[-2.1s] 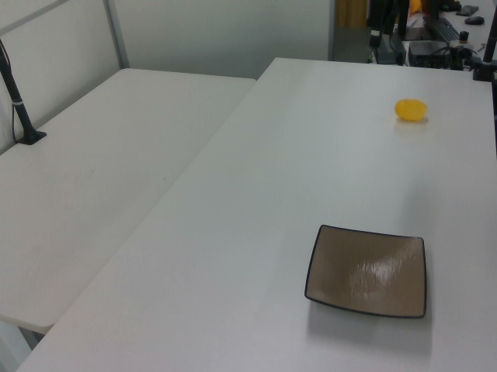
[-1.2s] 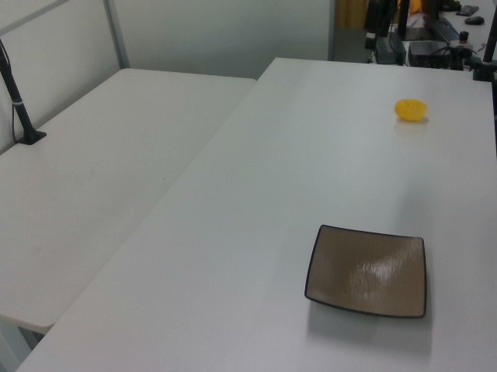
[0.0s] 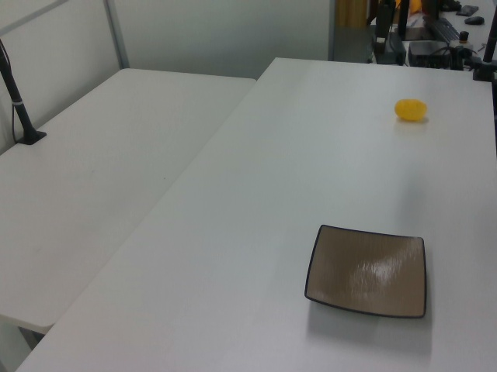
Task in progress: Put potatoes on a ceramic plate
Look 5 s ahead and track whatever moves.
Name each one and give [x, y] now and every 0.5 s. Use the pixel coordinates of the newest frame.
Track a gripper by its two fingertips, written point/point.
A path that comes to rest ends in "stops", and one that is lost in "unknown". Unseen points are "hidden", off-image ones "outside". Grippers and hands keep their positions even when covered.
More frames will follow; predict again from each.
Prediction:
yellow potato: [411, 110] [411, 110] [411, 110] [411, 110] [411, 110] [411, 110] [411, 110] [411, 110] [411, 90] [409, 58] [402, 36]
gripper: [383, 40]/[379, 54] [390, 35]/[389, 47] [399, 29]/[397, 42] [405, 56]/[404, 70] [411, 80]/[412, 96] [411, 96]/[412, 112] [412, 101]/[413, 118] [412, 107]/[413, 117] [413, 92]/[414, 102] [410, 58]/[411, 67] [402, 38]/[403, 46]

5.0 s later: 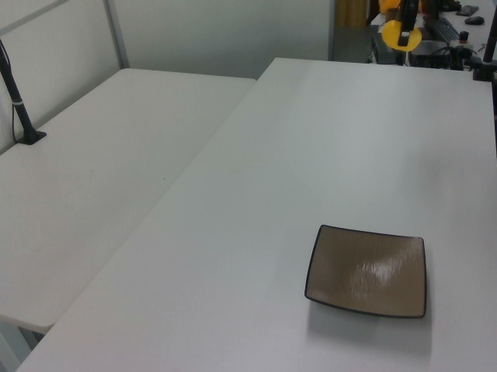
yellow potato: [401, 36] [382, 60] [376, 108] [375, 175] [372, 228] [368, 259] [368, 271] [374, 278] stops
gripper: [402, 38]/[402, 46] [381, 61]/[381, 71] [377, 106]/[377, 119] [376, 176]/[375, 192] [379, 229]/[376, 247] [375, 236]/[370, 262] [355, 191]/[345, 215] [357, 88]/[336, 103] [394, 35]/[372, 45] [395, 35]/[383, 45] [377, 47]/[372, 57]

